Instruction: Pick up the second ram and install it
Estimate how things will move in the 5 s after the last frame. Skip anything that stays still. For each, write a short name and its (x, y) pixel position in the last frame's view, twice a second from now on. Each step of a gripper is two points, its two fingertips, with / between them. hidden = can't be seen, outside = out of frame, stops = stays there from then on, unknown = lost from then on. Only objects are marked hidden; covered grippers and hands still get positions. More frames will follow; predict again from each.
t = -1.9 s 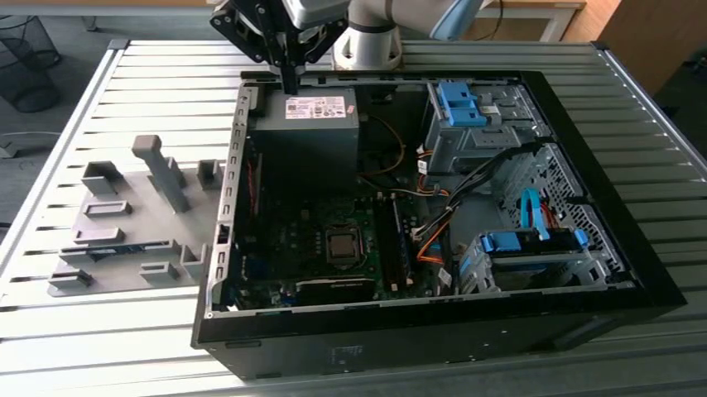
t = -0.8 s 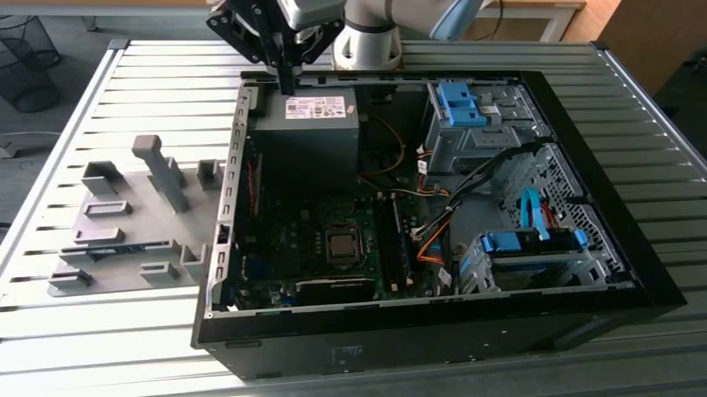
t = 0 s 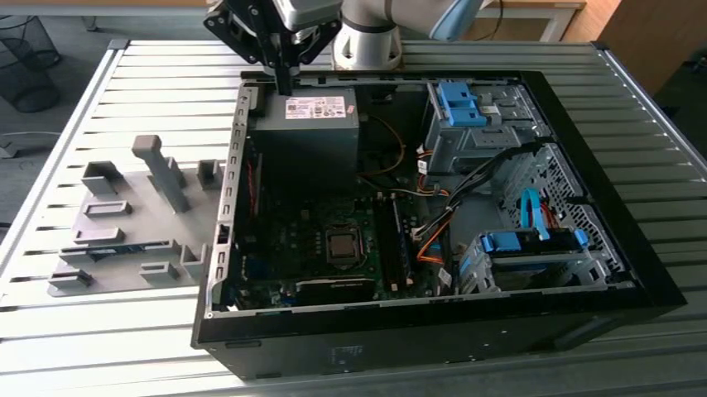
gripper: (287, 95)/(286, 95) (285, 95)/(284, 95) (283, 95)/(283, 95) (282, 96)/(281, 96) (280, 96)/(280, 96) (279, 96)/(278, 96) (277, 97)/(277, 97) (276, 97)/(275, 97) stops

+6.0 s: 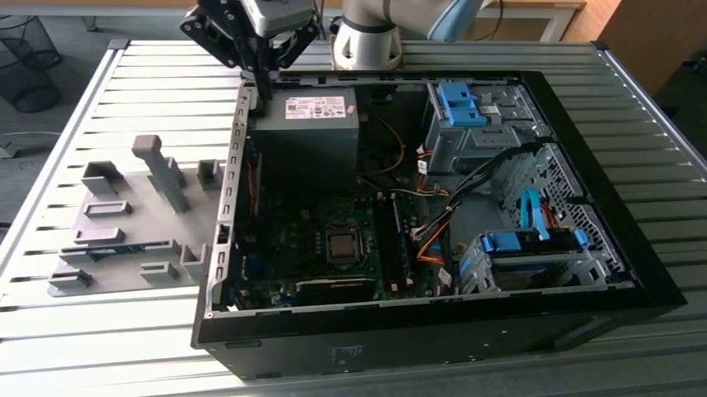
gripper: (267, 98)/(267, 98) (266, 99)/(265, 99) (264, 99)/(264, 99) (263, 99)/(262, 99) (261, 100)/(260, 100) (259, 100)/(259, 100) (258, 100)/(257, 100) (256, 100)/(256, 100) stops

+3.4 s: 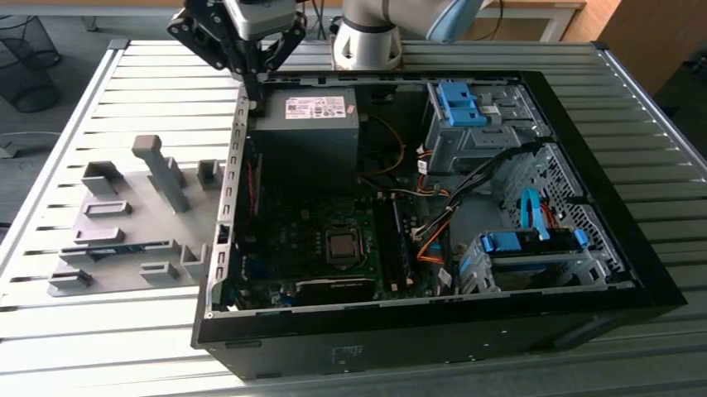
gripper: (257, 100)/(256, 100) (255, 101)/(255, 101) (254, 101)/(253, 101) (252, 101)/(252, 101) (251, 101)/(250, 101) (249, 102)/(249, 102) (247, 102)/(247, 102) (246, 102)/(245, 102) (244, 102)/(243, 102) stops

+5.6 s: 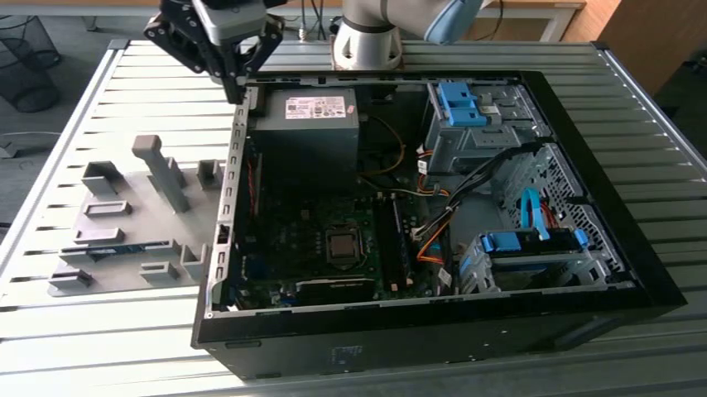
gripper: (237, 103)/(237, 103) (235, 104)/(235, 104) (233, 104)/(232, 104) (230, 104)/(230, 104) (228, 104)/(227, 104) (223, 105)/(223, 105) (216, 105)/(215, 105) (205, 105)/(204, 105) (194, 110)/(193, 110) (185, 121)/(185, 121) (176, 132)/(176, 132)

